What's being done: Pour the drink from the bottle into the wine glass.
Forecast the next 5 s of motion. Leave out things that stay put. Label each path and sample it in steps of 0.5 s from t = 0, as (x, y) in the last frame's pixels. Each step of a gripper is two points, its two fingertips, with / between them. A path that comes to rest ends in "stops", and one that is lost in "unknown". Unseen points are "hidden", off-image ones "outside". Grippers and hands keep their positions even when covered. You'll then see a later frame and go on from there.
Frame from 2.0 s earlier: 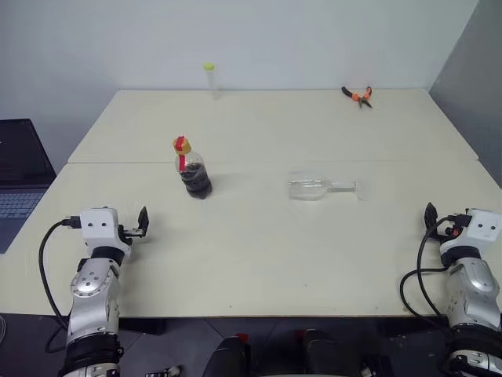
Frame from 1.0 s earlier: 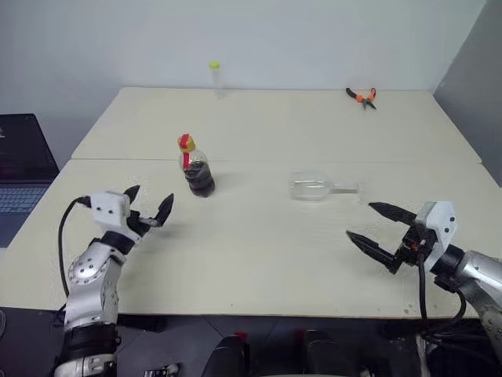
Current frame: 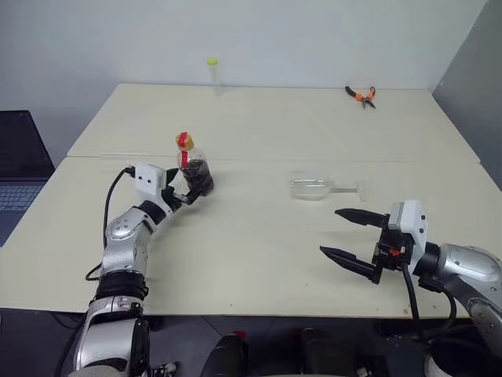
plastic bottle of dark drink: (196, 169) (197, 167) (198, 167) (245, 195) (279, 218) (287, 220) (289, 222) (289, 227) (296, 247) (296, 229) (297, 224)
yellow bottle cap with red tape: (184, 141) (186, 138) (187, 138) (240, 165) (281, 187) (293, 191) (295, 193) (295, 200) (311, 220) (310, 203) (311, 198)
pale pink cloth: hidden hidden (460, 353) (408, 345) (370, 340) hidden hidden hidden hidden hidden hidden
left gripper: (179, 168)/(207, 181) (187, 160)/(216, 170) (192, 159)/(217, 167) (250, 190)/(263, 200) (289, 214)/(296, 227) (296, 216)/(303, 230) (298, 218)/(304, 232) (299, 224)/(304, 238) (306, 244)/(307, 259) (305, 225)/(309, 240) (305, 220)/(309, 235)
right gripper: (319, 247)/(334, 211) (314, 245)/(329, 209) (315, 243)/(329, 208) (304, 223)/(323, 188) (295, 210)/(315, 175) (284, 206)/(301, 175) (284, 193)/(292, 181) (285, 203)/(289, 188) (311, 229)/(306, 208) (308, 211)/(320, 183) (292, 200)/(316, 182)

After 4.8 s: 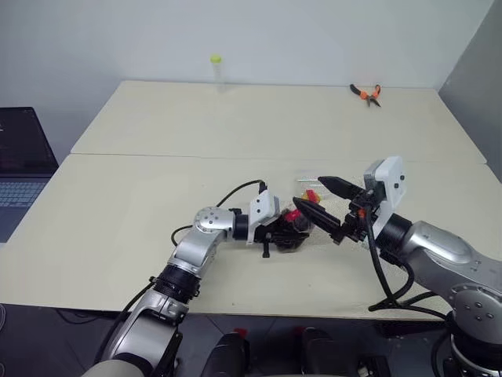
right gripper: (293, 198)/(318, 178) (291, 204)/(313, 187) (302, 213)/(317, 188) (313, 221)/(321, 189) (320, 220)/(328, 184) (299, 198)/(323, 169) (308, 204)/(334, 177) (315, 204)/(341, 178) (318, 201)/(345, 177) (322, 198)/(349, 175) (304, 196)/(331, 170)

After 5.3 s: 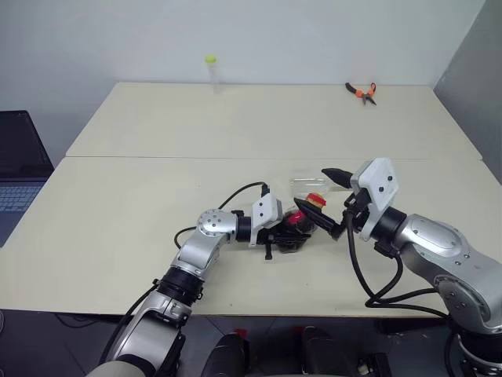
plastic bottle of dark drink: (298, 226) (298, 226) (298, 226) (298, 226) (298, 226) (298, 226) (298, 226) (299, 227) (304, 228) (307, 229) (292, 210)
yellow bottle cap with red tape: (315, 203) (315, 203) (315, 203) (314, 203) (314, 203) (315, 203) (314, 201) (328, 197) (371, 218) (390, 240) (386, 245)
left gripper: (307, 221)/(311, 236) (307, 221)/(311, 236) (307, 221)/(311, 236) (307, 221)/(311, 237) (307, 221)/(311, 237) (307, 221)/(311, 237) (307, 221)/(311, 236) (308, 222)/(312, 237) (313, 225)/(318, 240) (316, 226)/(321, 241) (299, 206)/(307, 219)
right gripper: (293, 199)/(322, 170) (304, 207)/(330, 181) (297, 205)/(323, 176) (309, 207)/(335, 181) (315, 217)/(339, 194) (298, 209)/(321, 188) (303, 202)/(318, 191) (317, 196)/(333, 189) (361, 216)/(374, 210) (375, 239)/(396, 232) (367, 238)/(394, 226)

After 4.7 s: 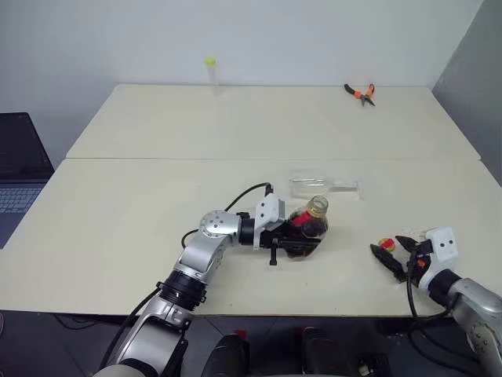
plastic bottle of dark drink: (307, 229) (282, 198) (226, 176) (191, 163) (189, 165) (190, 167) (189, 167) (186, 167) stops
clear wine glass: (325, 185) (325, 185) (327, 185) (326, 185) (325, 185) (326, 185) (326, 185) (323, 185) (322, 177) (301, 174) (280, 171)
left gripper: (316, 226)/(321, 241) (287, 193)/(297, 205) (224, 171)/(240, 178) (184, 158)/(204, 162) (179, 173)/(205, 177) (192, 190)/(220, 198) (227, 198)/(248, 218) (245, 195)/(260, 223) (245, 196)/(260, 223) (237, 197)/(251, 225) (229, 198)/(243, 227)
right gripper: (370, 245)/(395, 236) (366, 233)/(394, 218) (303, 221)/(326, 197) (266, 215)/(285, 185) (274, 217)/(294, 187) (300, 214)/(320, 185) (333, 202)/(348, 175) (339, 188)/(346, 168) (337, 181)/(341, 170) (306, 184)/(313, 178) (275, 187)/(285, 185)

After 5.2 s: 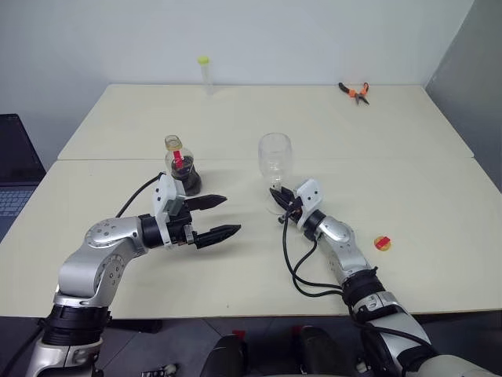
clear wine glass: (276, 170) (280, 174) (286, 176) stops
left gripper: (227, 199)/(242, 226) (224, 183)/(240, 212) (222, 179)/(240, 208) (222, 174)/(241, 204) (214, 172)/(237, 198) (195, 179)/(223, 197) (166, 183)/(198, 192) (172, 184)/(204, 192) (176, 175)/(208, 183) (181, 166)/(213, 174) (187, 159)/(219, 166)
right gripper: (269, 188)/(279, 186) (269, 192)/(283, 188) (265, 201)/(288, 189) (270, 209)/(291, 190) (287, 220)/(308, 197) (304, 236)/(322, 206) (298, 245)/(315, 211) (299, 251)/(315, 217) (294, 246)/(311, 211) (290, 241)/(307, 205) (286, 237)/(304, 201)

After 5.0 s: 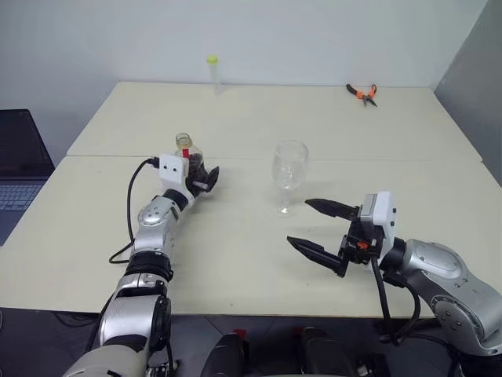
plastic bottle of dark drink: (192, 166) (196, 163) (202, 145) (248, 121) (255, 117) (252, 123) (252, 123) (252, 121) (252, 119) (250, 116) (249, 115)
left gripper: (187, 159)/(219, 166) (189, 156)/(210, 160) (195, 139)/(217, 145) (244, 115)/(264, 124) (249, 109)/(263, 125) (253, 110)/(257, 127) (260, 111)/(254, 128) (264, 107)/(253, 125) (265, 105)/(253, 123) (262, 102)/(251, 120) (260, 101)/(250, 119)
right gripper: (286, 237)/(304, 201) (285, 236)/(304, 201) (282, 229)/(303, 194) (288, 200)/(314, 174) (293, 187)/(323, 166) (285, 180)/(317, 160) (280, 184)/(312, 164) (278, 187)/(309, 166) (276, 188)/(306, 169) stops

